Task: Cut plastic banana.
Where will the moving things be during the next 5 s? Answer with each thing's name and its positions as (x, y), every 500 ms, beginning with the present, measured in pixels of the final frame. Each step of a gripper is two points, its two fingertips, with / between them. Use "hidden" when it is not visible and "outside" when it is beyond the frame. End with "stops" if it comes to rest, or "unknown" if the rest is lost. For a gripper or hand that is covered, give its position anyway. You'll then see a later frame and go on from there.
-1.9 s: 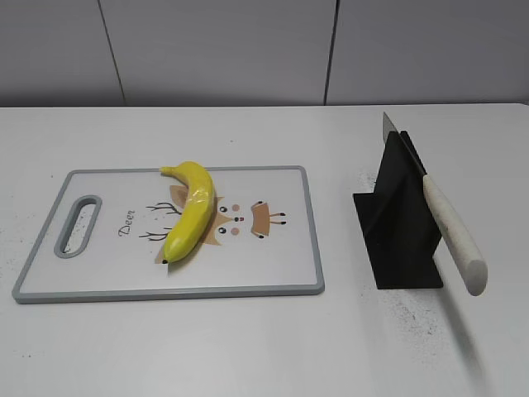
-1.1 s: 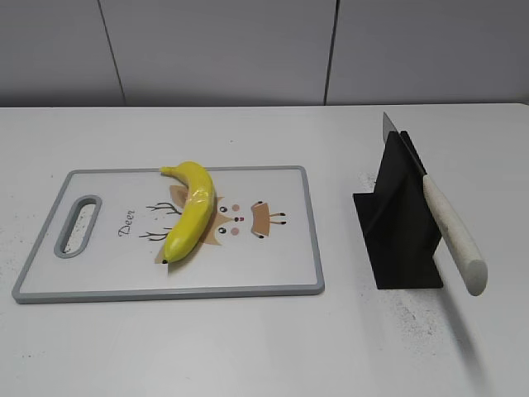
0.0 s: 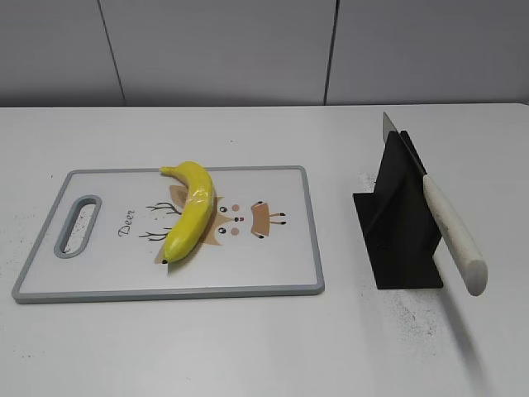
white-handled knife: (431, 198) (431, 198) (431, 198) (431, 198) (431, 198) (431, 198) (442, 189) (455, 140) (458, 68) (437, 14) (374, 35)
robot's right gripper: outside outside outside (464, 194)/outside (422, 259)/(475, 260) (435, 263)/(453, 264) (454, 238)/(472, 239) (462, 185)/(480, 186) (470, 90)/(487, 88) (468, 46)/(481, 39) (420, 76)/(427, 67)

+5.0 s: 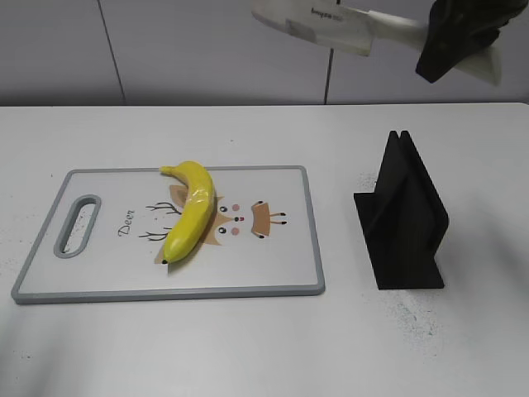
white-handled knife: (374, 35) (301, 74) (255, 97) (230, 106) (224, 102) (227, 170) (222, 161) (232, 125) (258, 110) (294, 97) (350, 84)
robot's left gripper: outside outside/(7, 64) (115, 67)/(112, 118) (136, 93)/(135, 119) (140, 114)/(140, 114) (157, 206)/(157, 206) (150, 177)/(150, 177) (145, 138)/(145, 141) (157, 94)/(164, 140) (13, 79)/(58, 97) outside
robot's right gripper: (420, 76)/(427, 67) (375, 97)/(376, 87) (331, 119)/(328, 109) (305, 125)/(302, 116) (298, 119)/(296, 110) (295, 195)/(294, 186) (292, 183)/(291, 175) (306, 145)/(304, 135) (316, 144)/(315, 135) (346, 98)/(351, 90) (379, 51)/(392, 47)

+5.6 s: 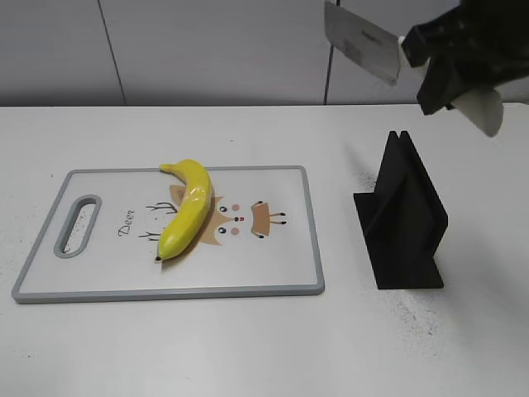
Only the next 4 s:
white-handled knife: (413, 69) (431, 110) (446, 139) (437, 186) (430, 192) stops
robot's right gripper: (429, 113)/(445, 111) (445, 177)/(462, 176) (448, 180)/(466, 179) (441, 223)/(458, 222) (417, 220)/(478, 221) outside outside stops

